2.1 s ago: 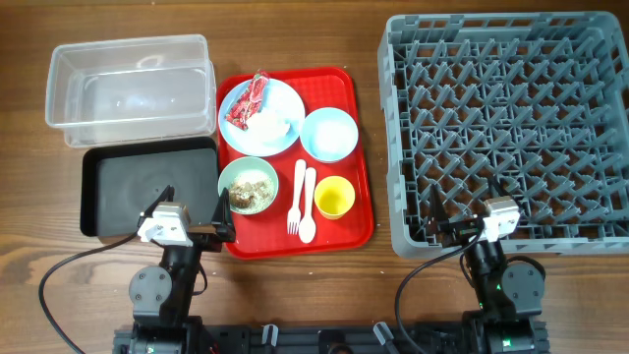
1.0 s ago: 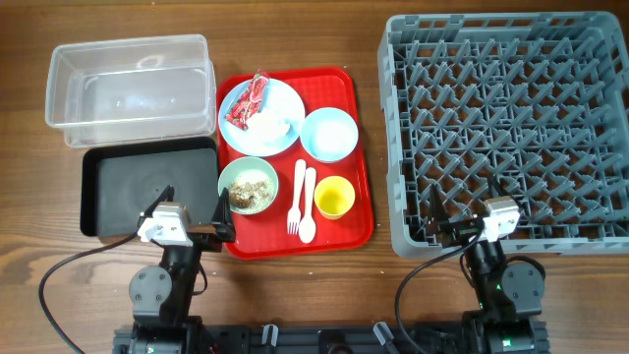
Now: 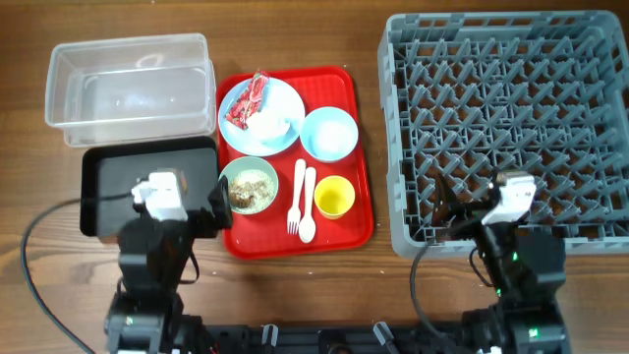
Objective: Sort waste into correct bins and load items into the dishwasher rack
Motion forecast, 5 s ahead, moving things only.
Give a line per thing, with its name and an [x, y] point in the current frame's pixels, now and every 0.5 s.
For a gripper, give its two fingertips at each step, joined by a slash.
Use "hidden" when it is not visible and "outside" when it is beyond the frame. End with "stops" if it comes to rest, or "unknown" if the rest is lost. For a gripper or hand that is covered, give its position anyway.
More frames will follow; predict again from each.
crumpled white napkin: [267, 126] [267, 126] hidden hidden [165, 99] [165, 99] hidden [165, 99] stops
red wrapper: [248, 101] [248, 101] [248, 101] [248, 101] [250, 99] hidden hidden [149, 97] stops
green bowl: [248, 185] [248, 185] [248, 185] [248, 185] [248, 185] [248, 185] [248, 185] [244, 183] [231, 178] [212, 172] [193, 166]
rice and food scraps: [250, 192] [250, 192] [250, 192] [250, 192] [250, 192] [250, 192] [250, 192] [246, 190] [232, 189] [210, 194] [187, 198]
robot's left gripper: [173, 181]/[224, 179] [186, 102]/[236, 99] [272, 129]/[274, 129] [152, 70]/[193, 62] [234, 102]/[270, 105] [222, 69]/[222, 69] [223, 128]/[250, 122] [286, 191]/[287, 191] [234, 158]/[234, 158] [188, 149]/[188, 149] [178, 141]/[178, 141]
robot's right gripper: [438, 174]/[491, 169] [431, 163]/[482, 161] stops

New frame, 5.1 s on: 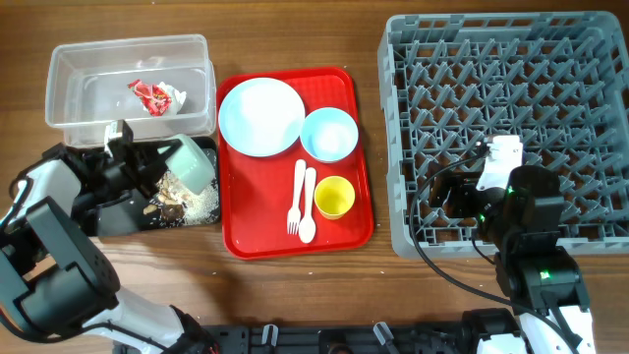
green bowl: [190, 164] [252, 164] [263, 180] stops
yellow cup: [334, 197] [334, 197] [333, 196] [334, 185] [356, 155] [373, 131] [398, 133] [457, 151] [479, 188] stops
robot's left gripper: [180, 142]/[180, 142] [286, 162]/[286, 162] [286, 153]/[312, 154] [319, 189]/[319, 189] [365, 138]/[365, 138] [365, 140]/[365, 140] [339, 137]/[353, 126] [222, 146]/[257, 134] [219, 152]/[256, 139] [168, 167]/[209, 142] [168, 168]/[209, 143]
robot's right gripper: [431, 165]/[481, 163] [431, 165]/[481, 163] [431, 165]/[481, 163] [431, 167]/[481, 165] [369, 173]/[378, 136] [372, 152]/[384, 120] [376, 141]/[389, 126] [472, 164]/[501, 172] [464, 176]/[511, 193] [353, 109]/[393, 101] [350, 145]/[359, 146]

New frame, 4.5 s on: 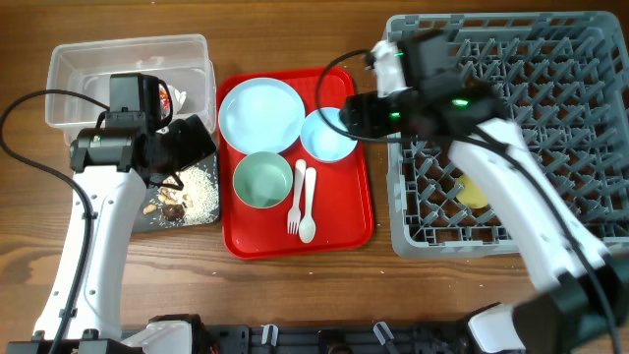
green bowl: [263, 180] [259, 180] [258, 180] [258, 180] [258, 180] [258, 180] [260, 181] [303, 149] [459, 43] [518, 43] [514, 45]
light blue bowl: [329, 135] [330, 139] hidden hidden [445, 46] [426, 58] [413, 79] stops
robot's left gripper: [168, 167]/[209, 142] [168, 168]/[209, 143] [168, 168]/[209, 143] [168, 167]/[209, 142] [168, 168]/[209, 143] [168, 169]/[209, 143] [131, 191]/[172, 156] [126, 194]/[165, 157] stops
robot's right gripper: [347, 113]/[387, 104] [352, 145]/[359, 145] [452, 30]/[453, 30] [480, 37]/[480, 37] [475, 30]/[476, 30] [422, 58]/[431, 53] [313, 122]/[339, 111] [299, 176]/[299, 176] [513, 35]/[513, 35] [532, 48]/[532, 48] [536, 30]/[536, 30]

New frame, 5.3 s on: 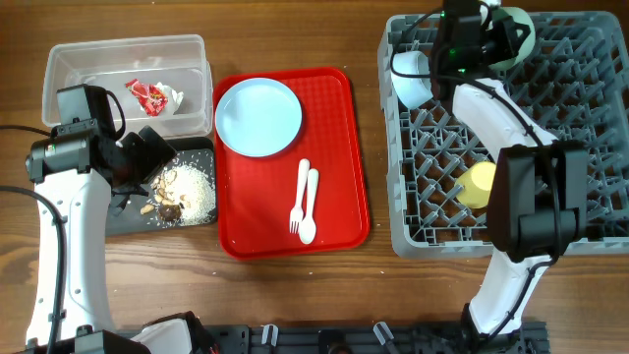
green bowl: [511, 38] [494, 46] [498, 49] hidden hidden [461, 72] stops
white plastic spoon: [310, 207] [310, 207] [310, 207] [311, 207] [316, 207] [320, 207] [381, 189] [411, 181] [408, 183] stops
robot's right gripper: [527, 29]/[527, 28] [516, 26]/[516, 26] [493, 48]/[501, 45] [406, 89]/[434, 84] [297, 199]/[328, 199] [322, 206]/[325, 207] [406, 149]/[409, 148] [361, 118]/[386, 116] [288, 214]/[310, 213] [308, 217]/[316, 217] [417, 165]/[427, 166]

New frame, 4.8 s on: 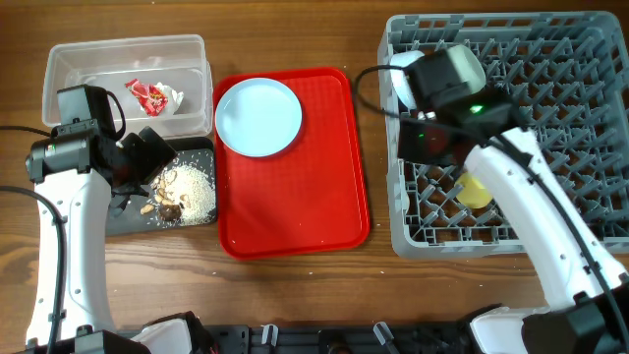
light blue plate: [258, 117] [258, 117] [258, 117] [300, 126] [398, 118] [443, 124] [432, 134] [424, 135] stops
robot's left gripper: [129, 194]/[167, 157] [129, 194]/[167, 157] [129, 194]/[167, 157] [129, 194]/[167, 157] [129, 194]/[167, 157] [129, 194]/[167, 156] [186, 156]/[232, 138] [179, 208]/[230, 198] [175, 211]/[226, 203] stops
robot's right gripper: [415, 149]/[425, 150] [396, 129]/[422, 130] [286, 127]/[313, 126] [321, 143]/[322, 143] [488, 77]/[489, 77] [505, 117]/[505, 117] [433, 116]/[482, 116] [435, 181]/[487, 180] [437, 173]/[489, 176] [451, 174]/[507, 169] [444, 181]/[495, 178]

